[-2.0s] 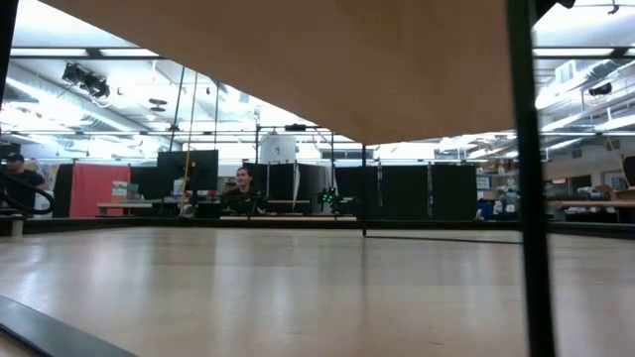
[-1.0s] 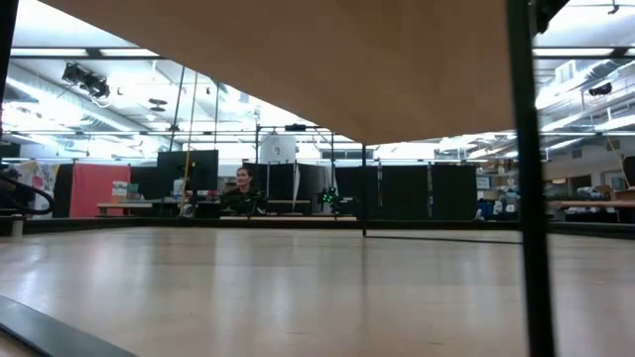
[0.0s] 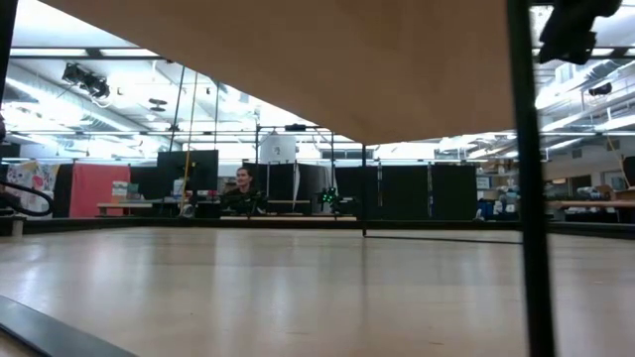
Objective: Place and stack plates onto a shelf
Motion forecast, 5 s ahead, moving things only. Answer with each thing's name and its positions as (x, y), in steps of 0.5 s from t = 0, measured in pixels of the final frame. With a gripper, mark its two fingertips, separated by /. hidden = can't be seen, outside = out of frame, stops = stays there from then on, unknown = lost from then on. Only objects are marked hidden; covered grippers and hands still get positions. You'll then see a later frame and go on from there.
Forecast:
right gripper: (539, 61)/(546, 42) (573, 57)/(560, 46) (606, 76)/(594, 18) (615, 92)/(607, 58) (621, 114)/(614, 89) (627, 136)/(620, 111) outside outside outside outside (608, 42)/(625, 8)

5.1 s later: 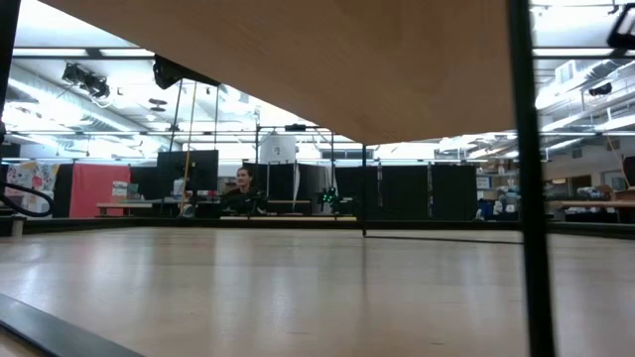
left gripper: (220, 83)/(213, 69) (220, 83)/(213, 69) (221, 82)/(214, 68) (222, 76)/(215, 63) (223, 71)/(216, 57) stops

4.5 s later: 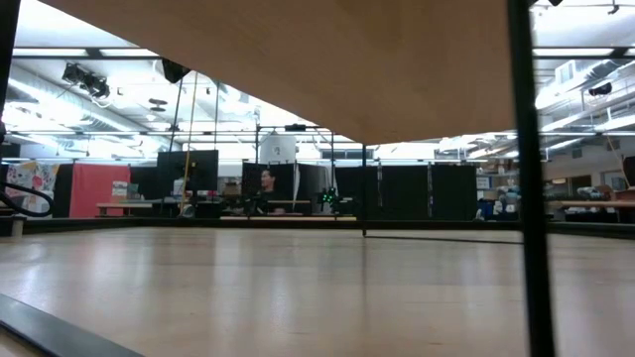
right gripper: outside outside outside (508, 10)/(516, 3) (510, 35)/(518, 27) (501, 42)/(510, 30) (489, 65)/(497, 52) (484, 87)/(491, 72) (482, 96)/(489, 80) (480, 102)/(487, 86) (480, 103)/(486, 87)

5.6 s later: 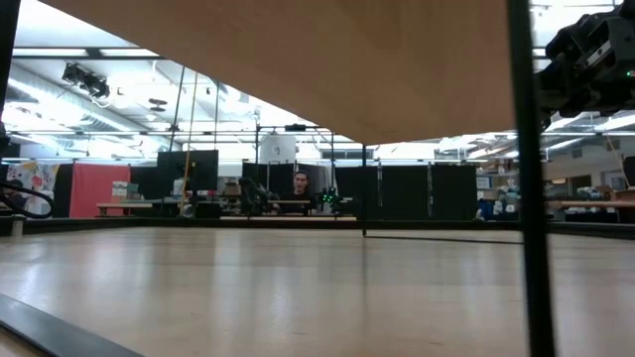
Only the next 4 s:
left gripper: outside (121, 14)/(111, 2) (136, 38)/(126, 25) (151, 61)/(141, 48) (167, 85)/(156, 70) stops

